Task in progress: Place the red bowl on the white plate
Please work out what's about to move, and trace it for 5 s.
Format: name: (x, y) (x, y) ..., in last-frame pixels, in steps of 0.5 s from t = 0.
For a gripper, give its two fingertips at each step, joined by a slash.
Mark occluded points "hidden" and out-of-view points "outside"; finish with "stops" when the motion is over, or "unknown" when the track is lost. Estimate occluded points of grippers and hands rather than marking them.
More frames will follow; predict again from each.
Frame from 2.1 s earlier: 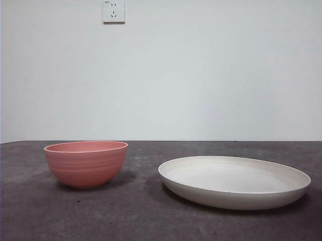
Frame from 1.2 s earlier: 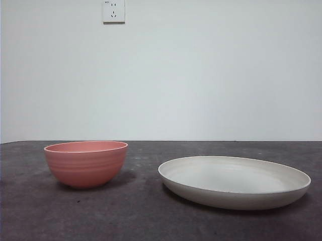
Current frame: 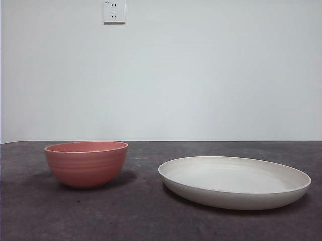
red bowl: (86, 164) (86, 164) (86, 164) (86, 164) (86, 164) (86, 164) (86, 164) (90, 150) (140, 128) (213, 144) (230, 164)
left gripper: outside outside (12, 10)/(60, 0) (10, 41)/(59, 22) (8, 89)/(57, 57) (15, 146)/(68, 126) (22, 173)/(72, 156) (50, 152)/(65, 145) (101, 127)/(109, 124) (175, 141)/(181, 139) (185, 162)/(205, 156)

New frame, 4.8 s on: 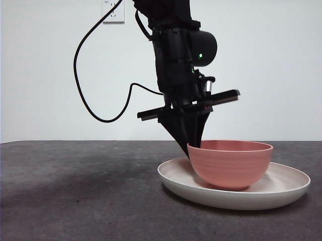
left gripper: (191, 160)/(196, 157) (179, 164)/(217, 154) (170, 92)/(221, 72) outside outside outside outside outside outside outside outside
right gripper: outside outside outside outside outside outside (278, 6)/(321, 39) (276, 62)/(318, 97) (272, 126)/(308, 156) (271, 155)/(295, 176) (275, 176)/(287, 184)

